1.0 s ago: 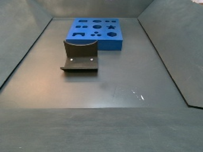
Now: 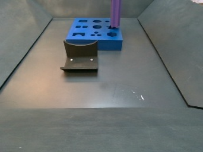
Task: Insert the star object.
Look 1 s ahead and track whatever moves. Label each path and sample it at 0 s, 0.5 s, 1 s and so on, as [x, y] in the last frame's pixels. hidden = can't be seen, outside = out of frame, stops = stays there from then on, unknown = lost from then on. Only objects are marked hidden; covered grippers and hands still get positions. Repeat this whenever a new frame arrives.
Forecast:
purple star-shaped peg: [116, 12] [113, 13] [109, 16]

